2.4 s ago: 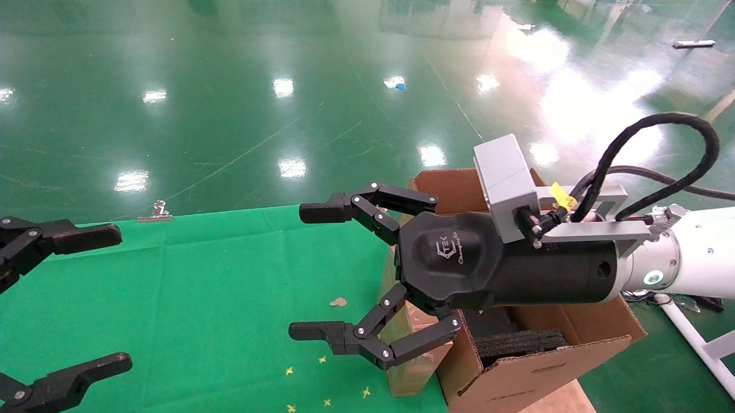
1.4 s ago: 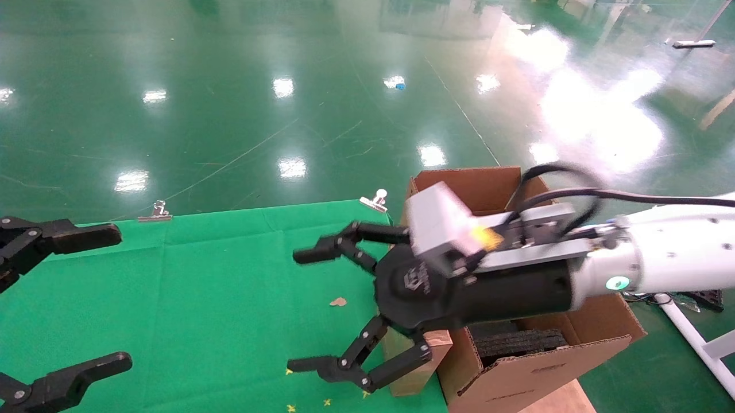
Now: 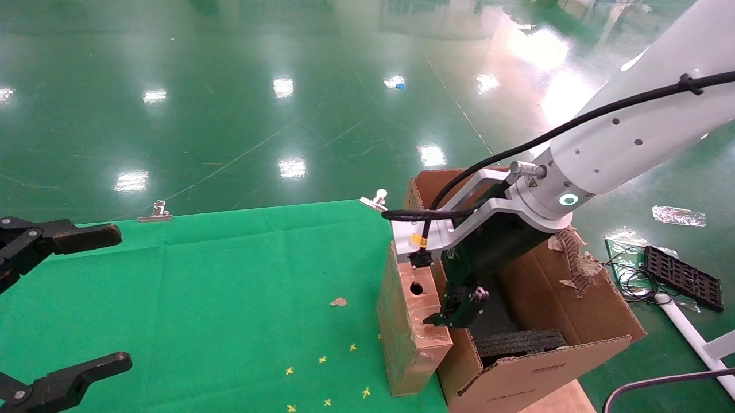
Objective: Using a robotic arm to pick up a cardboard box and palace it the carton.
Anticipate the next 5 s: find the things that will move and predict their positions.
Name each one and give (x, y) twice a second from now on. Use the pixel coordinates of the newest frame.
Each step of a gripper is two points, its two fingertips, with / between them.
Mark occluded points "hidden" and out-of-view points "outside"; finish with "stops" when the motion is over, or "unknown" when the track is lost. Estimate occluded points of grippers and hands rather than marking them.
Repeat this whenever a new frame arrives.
small brown cardboard box: (412, 318) (412, 318) (412, 318) (412, 318) (410, 291) (404, 226) (397, 160) (517, 130) (553, 216) (556, 256) (548, 270)
robot's left gripper: outside/(26, 290) outside/(26, 290) outside/(26, 290) outside/(26, 290) outside/(26, 290) (41, 405)/(36, 296) (58, 373)/(54, 313) (63, 348)/(62, 332) (63, 344)/(63, 335) (62, 359)/(59, 323) (49, 392)/(44, 302)
robot's right gripper: (424, 320)/(413, 266) (424, 308)/(427, 258) (408, 304)/(432, 272) (396, 314)/(422, 285) (403, 322)/(428, 293) (411, 323)/(429, 302) (403, 210)/(411, 201) (510, 132)/(517, 127) (553, 217)/(561, 215) (563, 252)/(571, 250) (553, 272)/(561, 270)

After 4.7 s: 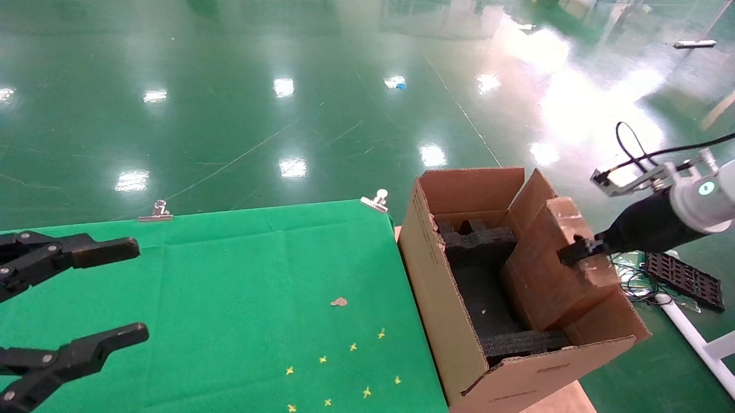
small brown cardboard box: (557, 265) (542, 273) (532, 276) (532, 277) (519, 303) (515, 309) stops
robot's left gripper: (59, 371)/(55, 314) (42, 404)/(37, 296) outside/(26, 290) stops
robot's right gripper: (562, 262)/(570, 260) (545, 274)/(552, 273) (533, 280)/(540, 277) (535, 280)/(543, 277) (528, 266)/(547, 259) (521, 191)/(551, 178) (486, 173)/(515, 157) (409, 195)/(432, 173) (352, 222)/(371, 187) (317, 273)/(328, 210) (306, 347)/(308, 248)

